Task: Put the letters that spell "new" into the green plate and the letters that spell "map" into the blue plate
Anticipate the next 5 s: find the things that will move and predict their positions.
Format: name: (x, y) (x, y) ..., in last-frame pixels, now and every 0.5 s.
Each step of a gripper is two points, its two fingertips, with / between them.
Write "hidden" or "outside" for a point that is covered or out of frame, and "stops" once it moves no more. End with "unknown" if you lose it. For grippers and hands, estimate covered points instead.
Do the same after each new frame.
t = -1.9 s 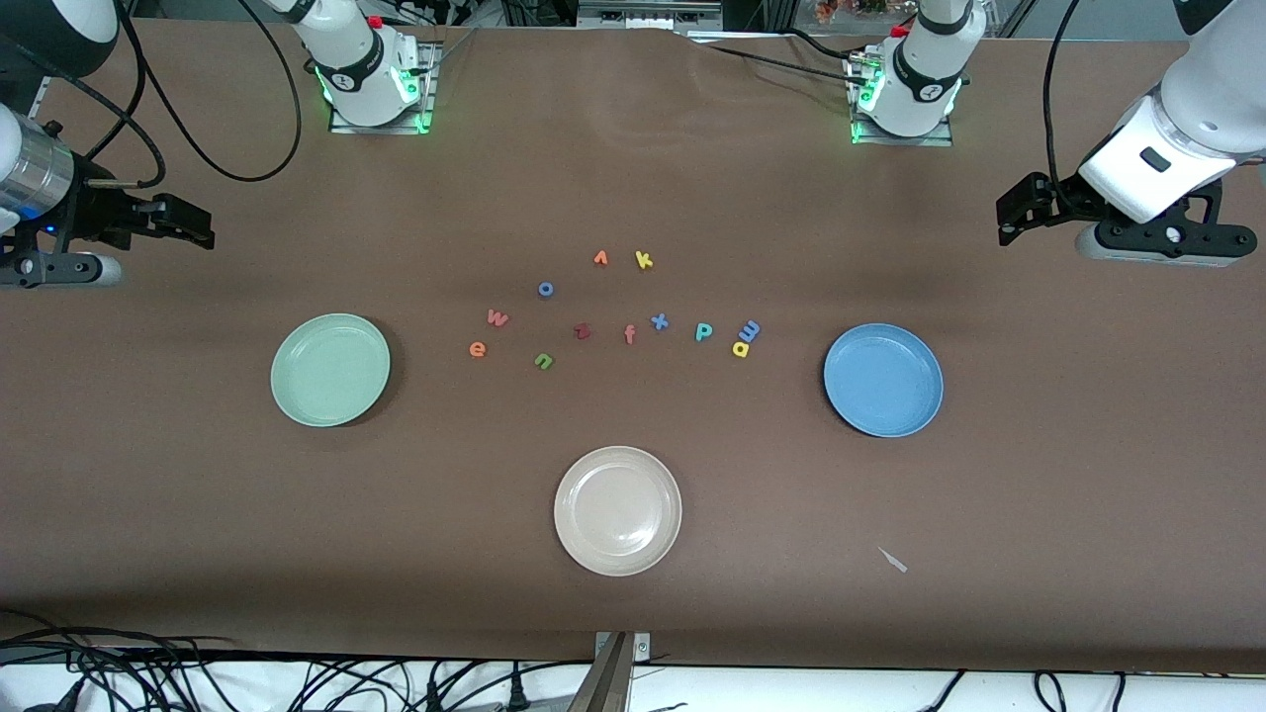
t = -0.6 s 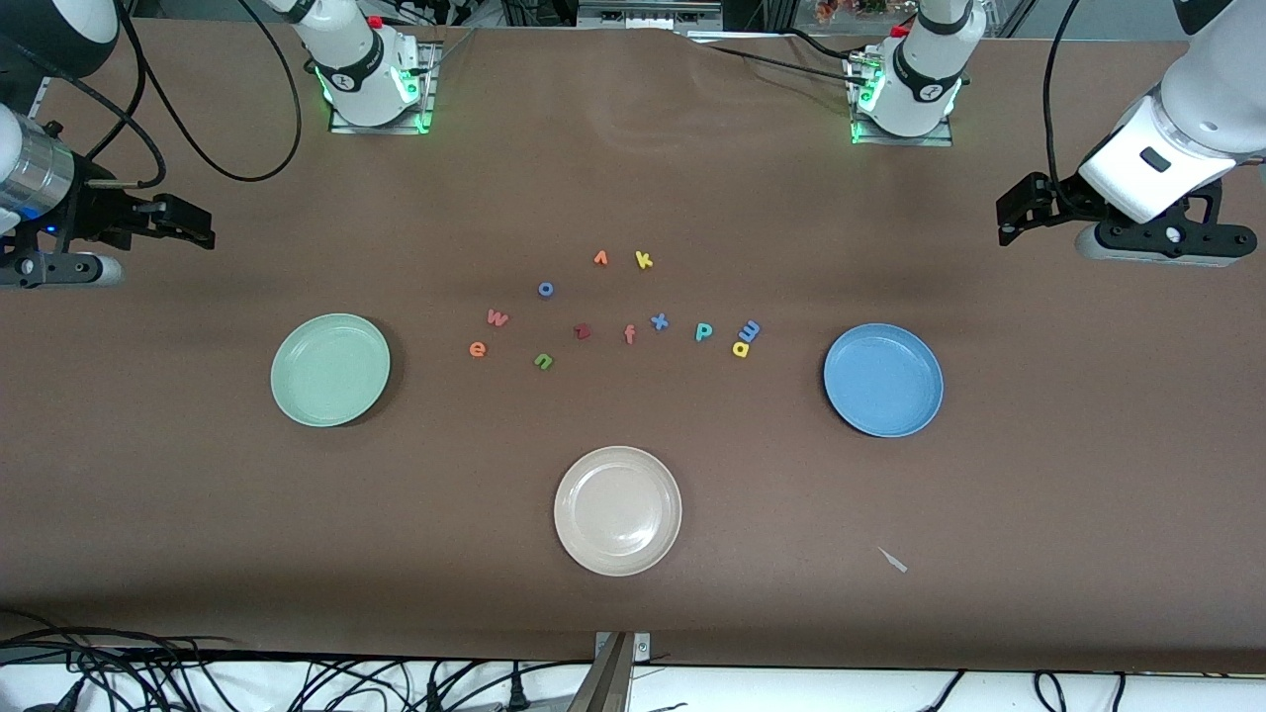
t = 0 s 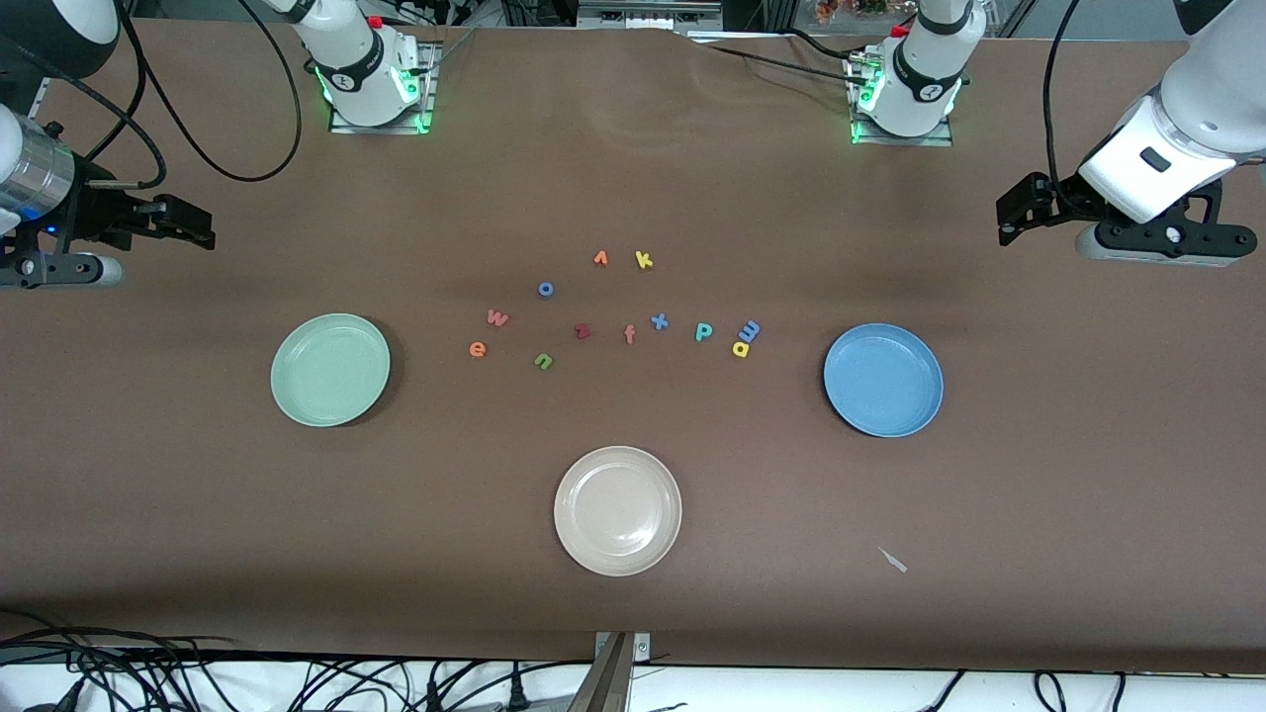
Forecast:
robot's left gripper: (1003, 237)/(1082, 243) (999, 237)/(1078, 243) (936, 244)/(1012, 259) (825, 309)/(885, 331) (735, 324)/(782, 348) (735, 318)/(774, 341) (737, 321)/(761, 337) (749, 327)/(761, 335) (843, 344)/(856, 354) (884, 363)/(896, 374) (874, 361)/(906, 390)
robot's right gripper: (134, 244)/(210, 243) (176, 260)/(249, 255) (239, 306)/(307, 299) (356, 333)/(414, 342) (429, 342)/(476, 362) (448, 344)/(490, 369) (459, 340)/(496, 366) (472, 344)/(495, 360) (479, 349)/(491, 357) (465, 349)/(479, 357) (387, 357)/(402, 361)

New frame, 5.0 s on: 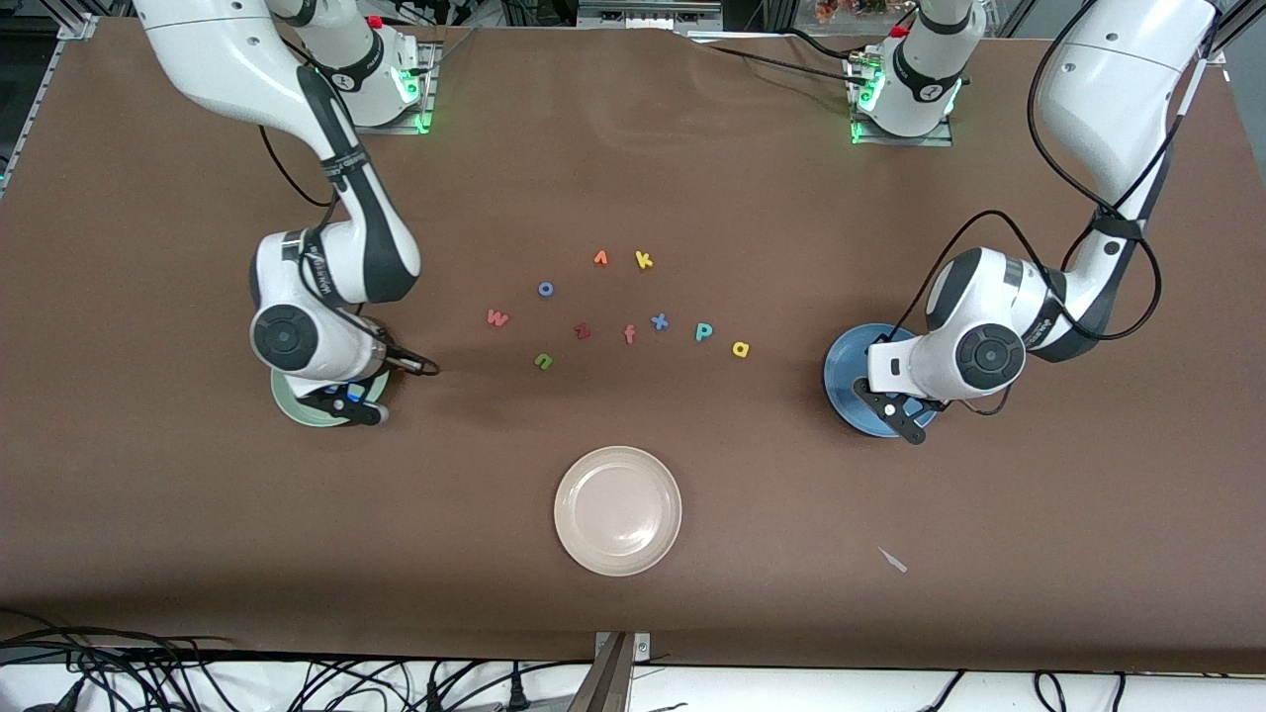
yellow letter a: (740, 348) hidden hidden hidden hidden hidden hidden (902, 413) stops
robot's left gripper: (874, 361)/(905, 389) (817, 350)/(865, 377) (732, 341)/(782, 357) (726, 340)/(774, 356) (719, 341)/(755, 353) (738, 351)/(753, 356) (828, 368)/(842, 377) (882, 371)/(901, 387) (831, 351)/(875, 384) (750, 337)/(801, 353) (684, 333)/(734, 338)
robot's right gripper: (390, 356)/(406, 361) (332, 353)/(348, 356) (315, 352)/(338, 356) (320, 351)/(372, 360) (392, 336)/(442, 353) (429, 315)/(479, 324) (437, 324)/(485, 307) (443, 338)/(486, 310) (469, 341)/(508, 308) (476, 345)/(507, 308) (485, 334)/(508, 306)

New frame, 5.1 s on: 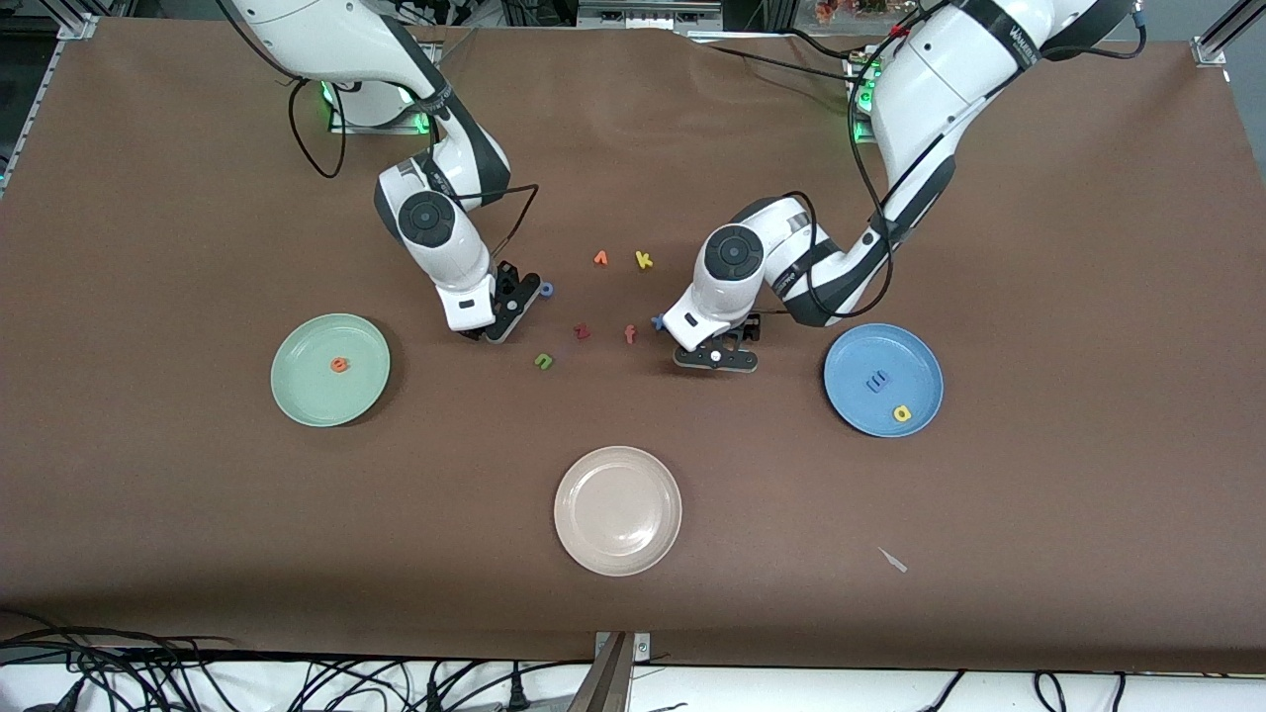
robot's left gripper: (684, 334)/(733, 338) (686, 334)/(726, 340) (699, 337)/(710, 339) (702, 337)/(707, 338) (729, 340)/(735, 341) (837, 361)/(843, 364) (891, 369)/(897, 373) (875, 365)/(901, 382) (911, 334)/(970, 368) (969, 275)/(1038, 310) (1003, 282)/(1070, 310)
robot's right gripper: (489, 332)/(509, 307) (502, 323)/(509, 312) (478, 333)/(485, 321) (383, 351)/(394, 340) (327, 357)/(342, 349) (312, 362)/(358, 341) (367, 359)/(417, 350) (443, 361)/(491, 371) (514, 353)/(555, 379) (528, 352)/(566, 378) (544, 361)/(555, 368)

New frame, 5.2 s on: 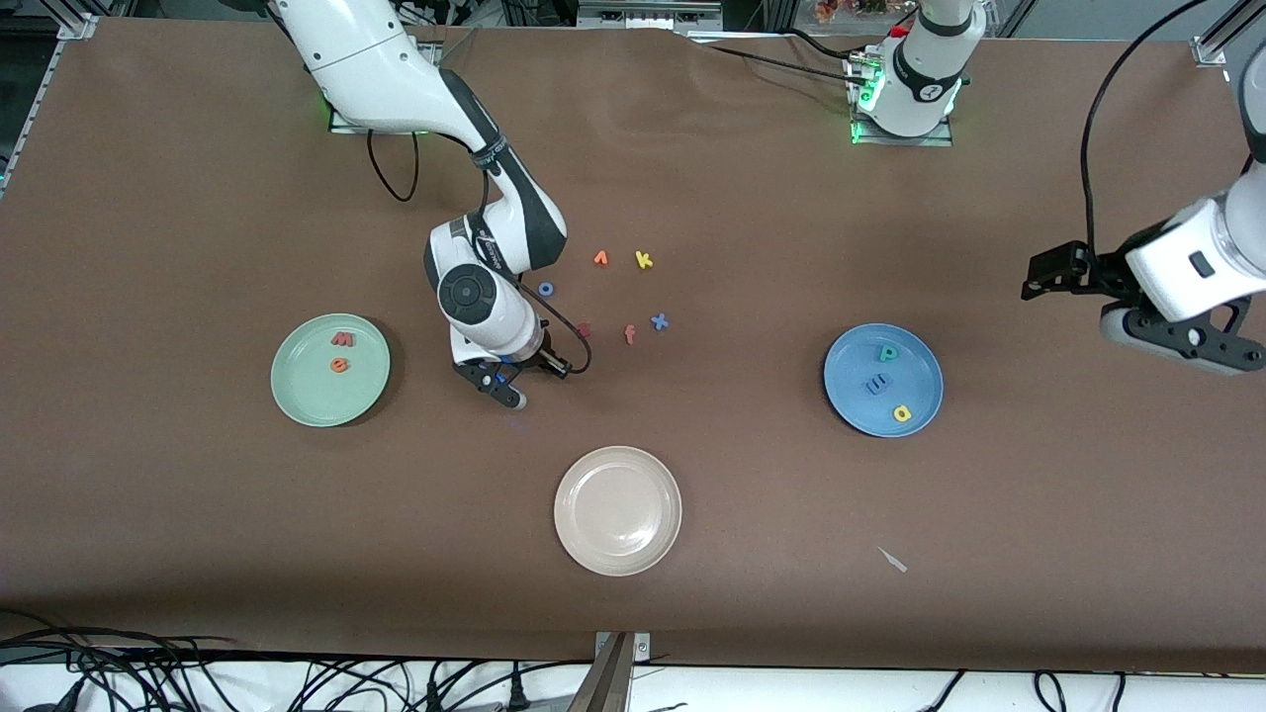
robot's left gripper: (1026, 290)/(1097, 311) (1025, 265)/(1100, 278) (1013, 241)/(1088, 251) (1018, 251)/(1095, 261) (1005, 241)/(1080, 250) stops
robot's right gripper: (544, 360)/(555, 367) (482, 365)/(496, 371) (374, 367)/(389, 369) (340, 355)/(355, 355) (325, 349)/(357, 350) (320, 338)/(378, 334) (330, 313)/(392, 308) (328, 299)/(393, 288) (170, 238)/(242, 237) (135, 226)/(208, 230) (120, 217)/(193, 224)

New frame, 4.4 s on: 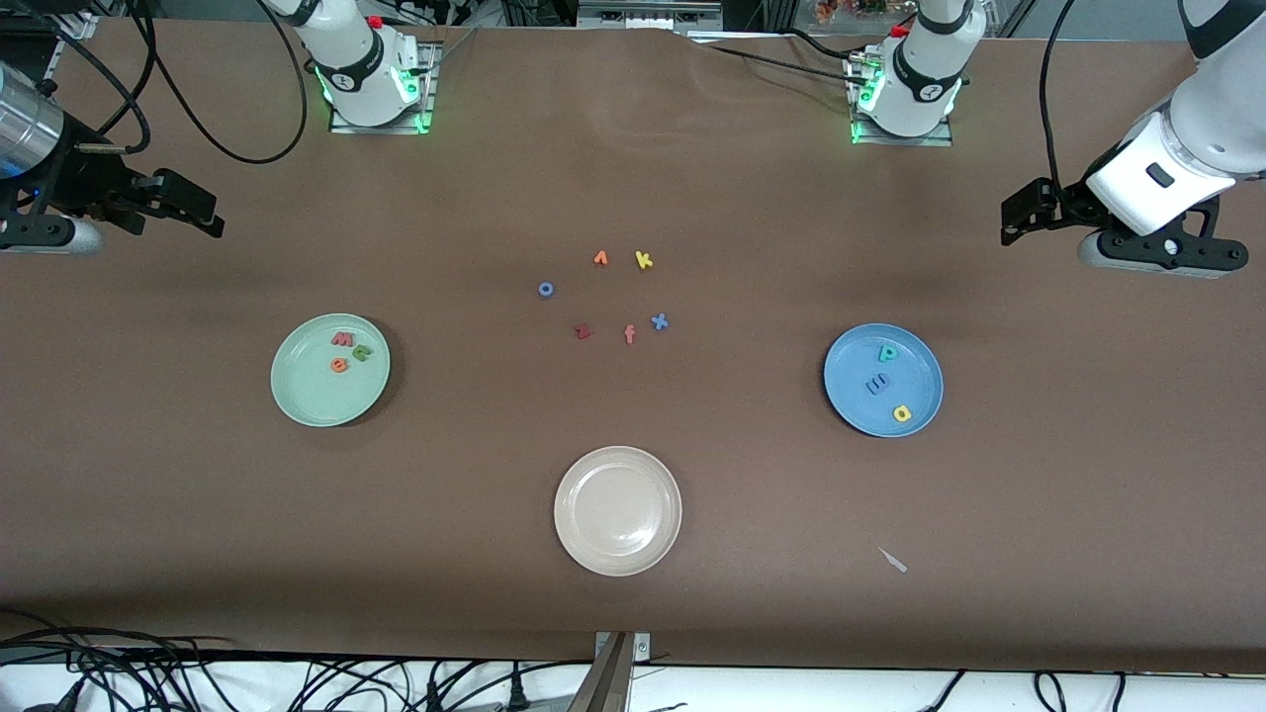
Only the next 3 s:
robot's right gripper: (146, 228)/(217, 231) (120, 217)/(193, 224) stops

